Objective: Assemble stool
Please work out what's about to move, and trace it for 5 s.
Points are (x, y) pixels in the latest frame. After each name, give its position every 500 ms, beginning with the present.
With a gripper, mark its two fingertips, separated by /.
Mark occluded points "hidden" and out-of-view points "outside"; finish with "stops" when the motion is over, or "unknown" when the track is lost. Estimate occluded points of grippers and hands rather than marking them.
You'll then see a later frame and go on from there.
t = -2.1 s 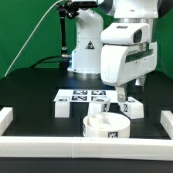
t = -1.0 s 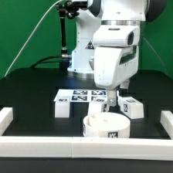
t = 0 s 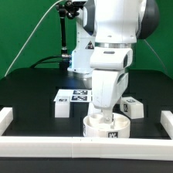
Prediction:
round white stool seat: (107, 127) (110, 128) (112, 129) (119, 130) (144, 132) (149, 133) stops
gripper: (109, 122)/(114, 112) (110, 119)/(112, 116) (111, 117)/(111, 117) (124, 119)/(124, 119) (149, 120)/(149, 120) (150, 123)/(151, 120) (153, 109)/(158, 101) (137, 98)/(145, 93) (127, 101)/(144, 96) (121, 101)/(146, 98) (123, 105)/(148, 103)

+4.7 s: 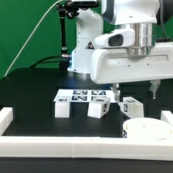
white stool leg: (132, 107) (132, 107) (132, 107) (132, 107) (132, 107) (132, 107) (132, 107) (133, 101) (135, 94) (137, 86) (141, 92)
gripper: (122, 102)/(148, 99) (123, 105)/(148, 102) (119, 99)/(144, 99) (119, 100)/(144, 99) (124, 101)/(149, 99) (124, 110)/(148, 108) (128, 111)/(141, 110) (129, 102)/(142, 101) (131, 97)/(144, 96) (134, 88)/(149, 86) (137, 89)/(152, 88)

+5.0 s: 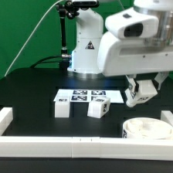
round white stool seat: (149, 133) (149, 133) (149, 133) (149, 133) (148, 132) (148, 130) (147, 129) stops
white stool leg: (141, 92) (145, 92) (149, 96) (152, 106) (153, 112) (152, 115) (149, 117) (147, 117) stops
gripper: (137, 89)/(152, 88) (139, 84)/(156, 83) (141, 84)/(158, 84) (147, 95)/(164, 94) (147, 101)/(164, 100) (147, 106)/(163, 105) (145, 106)/(161, 106) (137, 101)/(168, 100) (136, 93)/(168, 92) (128, 97)/(161, 96) (132, 101)/(164, 98)

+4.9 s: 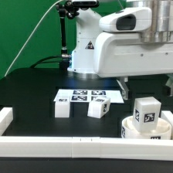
white stool leg: (146, 117) (146, 117) (146, 117) (146, 117) (148, 117) (150, 116) (157, 115) (159, 115) stops
gripper: (132, 99)/(164, 97) (131, 108)/(159, 106) (136, 108)/(153, 107) (135, 107)/(154, 107) (141, 106)/(158, 108) (146, 105)/(157, 108) (160, 105)/(164, 109) (165, 104)/(163, 110) (164, 95)/(167, 105) (163, 93)/outside (159, 91)/outside

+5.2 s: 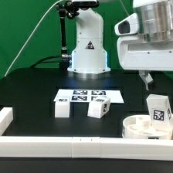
white stool leg: (160, 115) (160, 115) (160, 115) (160, 115) (160, 115) (159, 114) (159, 114) (160, 114) (161, 114) (164, 114) (165, 114)
gripper: (154, 90)/outside (149, 91)/outside (152, 96)/outside (155, 103)/outside (156, 106)/(169, 97) (159, 104)/(166, 99) (153, 103)/(168, 100) (152, 102)/(170, 101) (153, 101)/(171, 102) (159, 100)/(171, 102) (163, 99)/(171, 103)

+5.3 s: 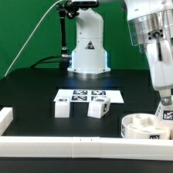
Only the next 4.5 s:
round white stool seat: (146, 128) (146, 125) (145, 126) stops
gripper: (165, 99)/(167, 103) (171, 99)/(168, 103) (171, 94)/(165, 101) (162, 88)/(163, 94) (145, 90)/(153, 96) (129, 92)/(139, 96) (121, 92)/(146, 95) (114, 93)/(145, 93) (84, 98)/(110, 100) (82, 98)/(108, 100)

